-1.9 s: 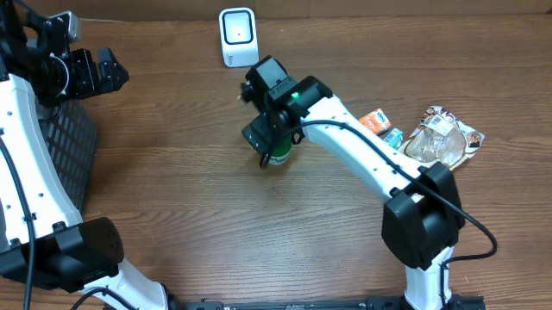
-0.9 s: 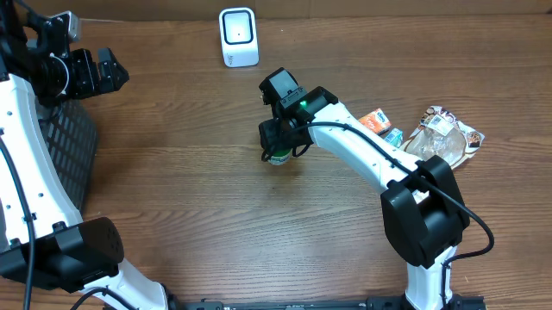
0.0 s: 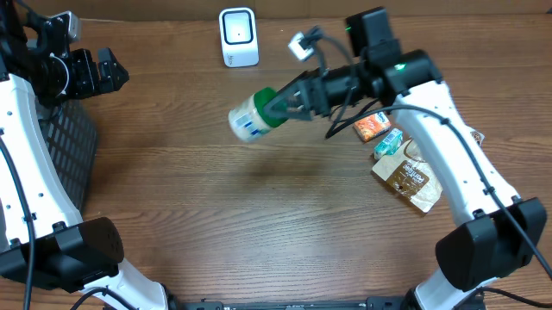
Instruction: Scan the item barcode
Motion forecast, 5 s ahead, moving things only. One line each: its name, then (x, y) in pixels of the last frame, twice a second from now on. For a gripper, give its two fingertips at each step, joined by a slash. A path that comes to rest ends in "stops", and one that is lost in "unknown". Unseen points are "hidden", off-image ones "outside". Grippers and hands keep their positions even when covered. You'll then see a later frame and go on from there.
white jar with green lid: (257, 115) (285, 94) (283, 96) (265, 38) (252, 25) (241, 20) (235, 31) (241, 28) (276, 64) (319, 155) (334, 150)
robot's right gripper: (268, 110)/(273, 102) (295, 89)/(300, 84) (275, 95)/(297, 84) (254, 26)/(273, 6) (248, 45)/(254, 25) (239, 39)/(243, 19) (236, 50)/(238, 31) (235, 40)/(244, 21) (292, 84)/(316, 70) (308, 153)/(328, 147) (324, 142)/(346, 138)

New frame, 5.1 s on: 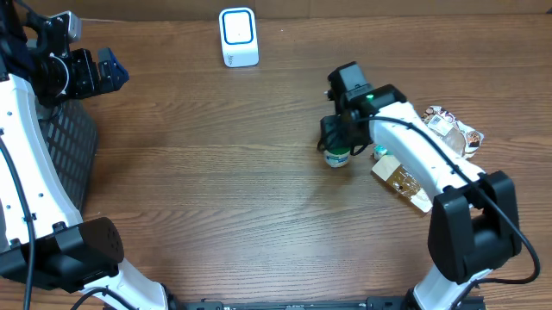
robot's right gripper: (330, 140)/(352, 137) (329, 125)/(368, 126) (334, 111)/(377, 111) (339, 114)/(383, 113) (339, 115)/(383, 114) (339, 116)/(384, 115) (350, 119)/(398, 117) (368, 137)/(419, 132) (366, 136)/(416, 131) (386, 137)/(438, 128) (416, 155)/(471, 143)

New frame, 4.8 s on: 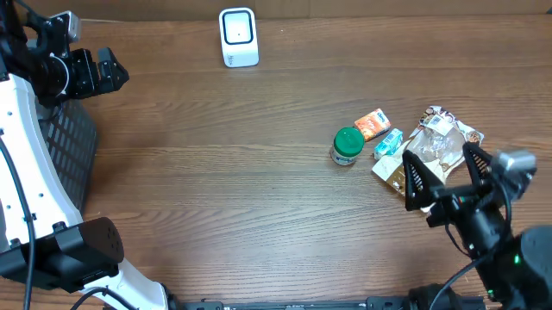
robot's left gripper: (84, 87)/(128, 75) (84, 87)/(128, 75) (84, 87)/(128, 75) (84, 87)/(128, 75) (84, 87)/(128, 75) (84, 87)/(128, 75) (84, 87)/(128, 75) (96, 82)/(142, 73) (117, 135)/(170, 142) (77, 172)/(141, 180) (77, 117)/(148, 129)
robot's right gripper: (409, 153)/(462, 144) (412, 159)/(466, 143) (405, 177)/(457, 160) (390, 172)/(436, 159) (377, 179)/(419, 171) stops

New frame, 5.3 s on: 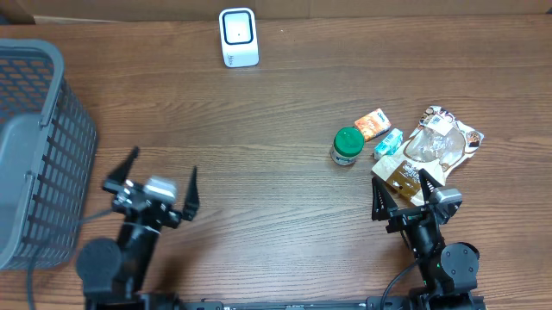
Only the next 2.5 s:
robot's left gripper: (140, 149)/(194, 167) (139, 171)/(190, 177) (140, 179)/(188, 182) stops

